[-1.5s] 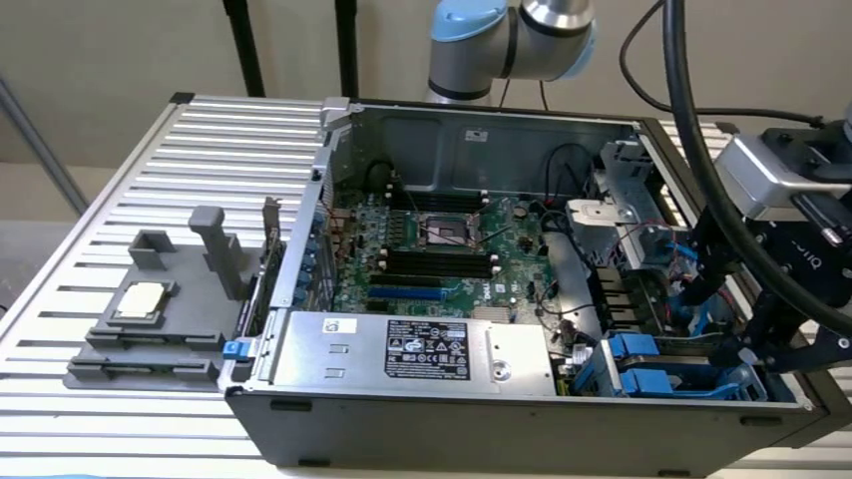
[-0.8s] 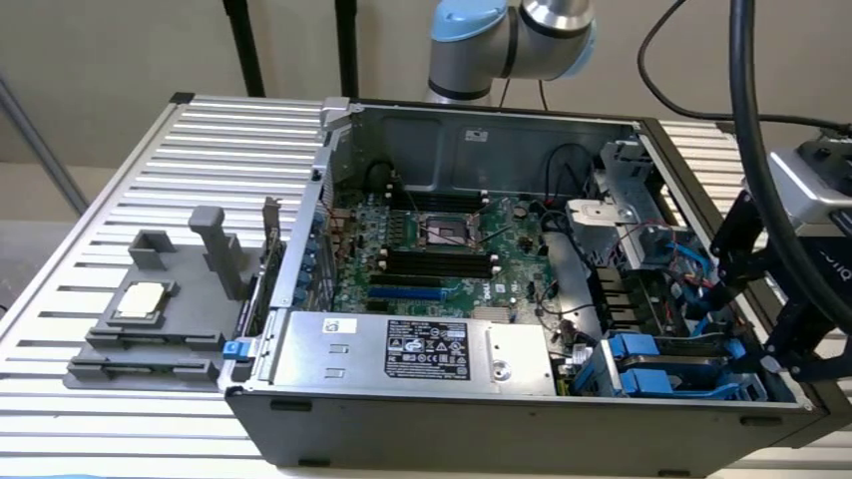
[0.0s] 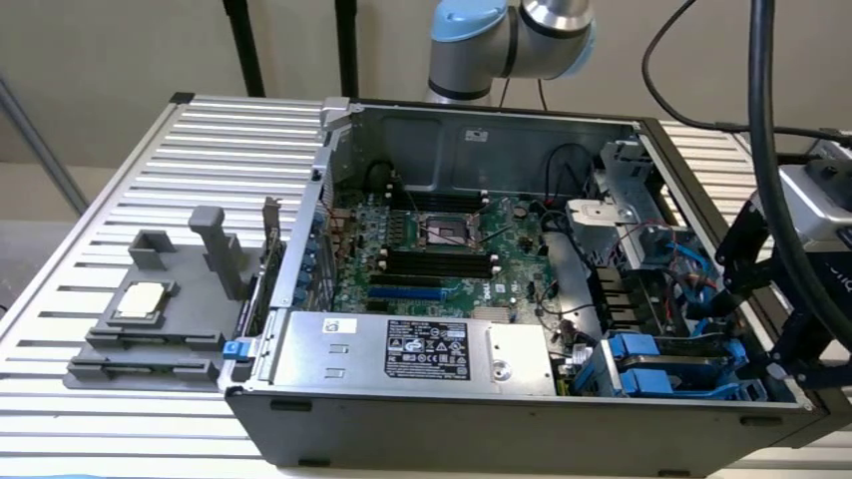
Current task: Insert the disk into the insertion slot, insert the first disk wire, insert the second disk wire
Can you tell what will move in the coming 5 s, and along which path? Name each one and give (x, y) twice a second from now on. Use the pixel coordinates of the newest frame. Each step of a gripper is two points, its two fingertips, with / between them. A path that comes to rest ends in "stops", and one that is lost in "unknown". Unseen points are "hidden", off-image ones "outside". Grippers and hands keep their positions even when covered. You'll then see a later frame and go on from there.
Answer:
gripper: (686, 233)/(715, 275) (686, 233)/(715, 274) (687, 238)/(708, 267) (686, 238)/(702, 260) (686, 239)/(696, 253) (687, 240)/(691, 246) (680, 240)/(684, 246) (667, 242)/(671, 248) (665, 243)/(669, 249) (666, 246)/(670, 251) (669, 250)/(672, 255)

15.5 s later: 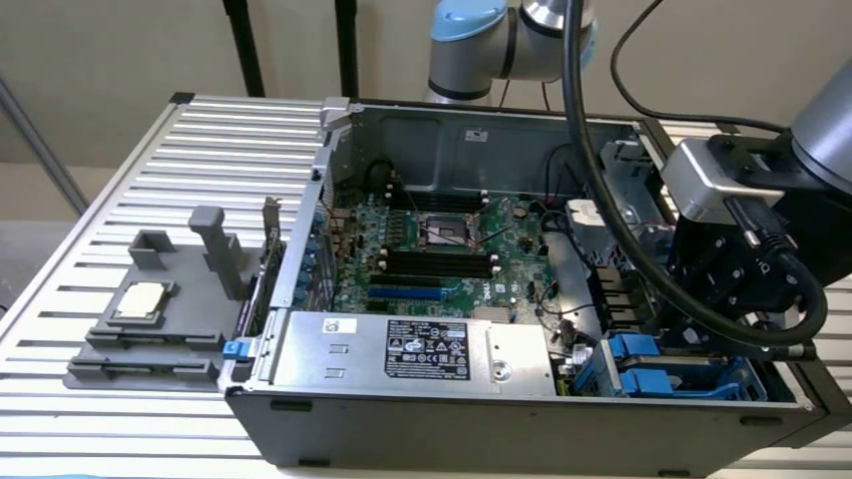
gripper: (655, 248)/(662, 260) (655, 248)/(663, 260) (656, 248)/(663, 260) (655, 248)/(663, 260) (661, 242)/(668, 255) (669, 233)/(677, 246) (664, 223)/(672, 236) (664, 212)/(672, 225) (664, 212)/(672, 224) (664, 215)/(672, 227) (661, 219)/(669, 232)

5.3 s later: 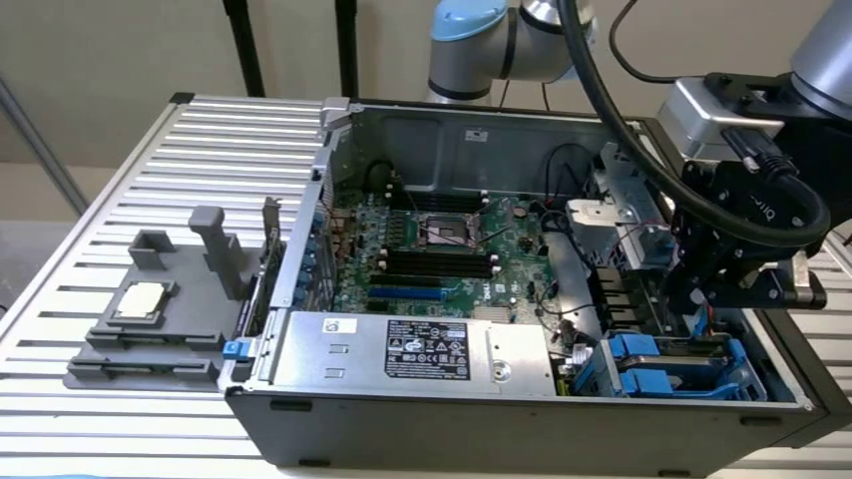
gripper: (661, 221)/(669, 233) (660, 224)/(667, 235) (659, 229)/(663, 235) (657, 236)/(660, 241) (658, 240)/(661, 245) (662, 243)/(665, 249) (662, 246)/(665, 252) stops

